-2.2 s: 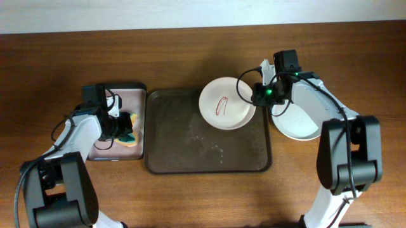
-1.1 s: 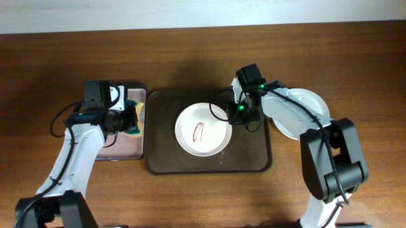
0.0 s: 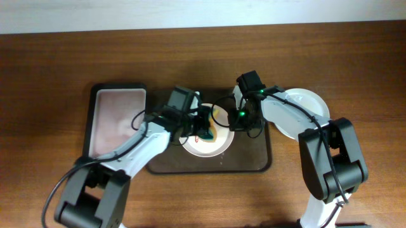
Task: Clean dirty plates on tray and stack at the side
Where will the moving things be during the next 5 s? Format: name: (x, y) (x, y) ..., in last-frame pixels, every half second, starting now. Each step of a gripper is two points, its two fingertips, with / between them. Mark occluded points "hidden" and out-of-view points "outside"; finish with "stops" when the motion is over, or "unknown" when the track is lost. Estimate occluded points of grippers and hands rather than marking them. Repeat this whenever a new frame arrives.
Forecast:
white plate with red stain: (206, 130) (206, 130) (205, 130) (205, 130) (204, 130) (204, 130) (207, 133) (217, 119) (229, 99) (235, 90) (235, 90)
green and yellow sponge: (207, 125) (205, 132) (187, 124) (195, 129) (186, 127) (160, 121) (137, 118) (130, 124) (129, 133) (129, 140) (129, 137)
robot's left gripper: (208, 123)/(208, 123) (202, 132)/(202, 132) (188, 121)/(188, 121) (196, 127)/(196, 127) (185, 126)/(185, 126) (158, 119)/(158, 119) (129, 116)/(129, 116) (134, 120)/(134, 120) (128, 133)/(132, 132) (127, 144)/(132, 143) (127, 150)/(131, 149)
robot's right gripper: (232, 128)/(232, 128) (232, 128)/(232, 128) (231, 128)/(231, 128) (231, 128)/(231, 128) (231, 129)/(231, 129) (229, 128)/(233, 128) (229, 133)/(229, 133) (260, 100)/(260, 100) (256, 92)/(256, 92) (259, 90)/(259, 90) (259, 90)/(259, 90)

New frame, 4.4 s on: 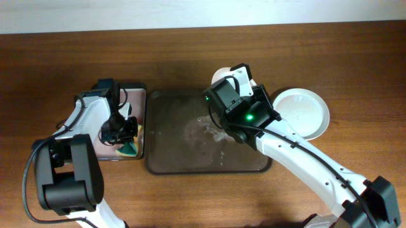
white plate with red stain: (235, 90) (235, 90) (235, 89) (235, 89) (238, 84) (242, 78) (267, 80) (298, 99) (301, 113) stops
green and yellow sponge: (129, 141) (129, 137) (129, 134) (128, 132) stops
robot's left gripper: (127, 142)/(132, 141) (128, 151)/(131, 150) (129, 127)/(129, 127) (123, 133)/(132, 131) (114, 119)/(131, 116) (115, 118)/(132, 115) (114, 118)/(132, 115) (114, 118)/(133, 115) (112, 116)/(139, 112) (119, 154)/(149, 148) (112, 151)/(144, 149)
robot's right gripper: (259, 90)/(259, 90) (259, 90)/(259, 90) (259, 90)/(259, 90) (259, 90)/(259, 90) (265, 81)/(265, 81) (263, 77)/(263, 77) (288, 81)/(288, 81) (337, 110)/(337, 110) (299, 105)/(317, 114) (270, 136)/(299, 141) (283, 138)/(315, 138)

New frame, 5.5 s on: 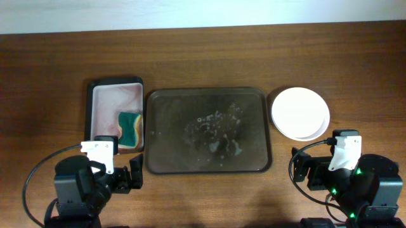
robot's left gripper: (106, 155)/(141, 156) (106, 155)/(141, 156) (106, 156)/(141, 157) (106, 156)/(141, 157) (106, 156)/(141, 157) (106, 156)/(141, 157) (102, 155)/(138, 156) (100, 138)/(138, 140) (108, 144)/(142, 146) stops
robot's right gripper: (293, 149)/(329, 148) (295, 149)/(331, 148) (288, 139)/(323, 132) (281, 137)/(314, 132) (279, 140)/(312, 135) stops

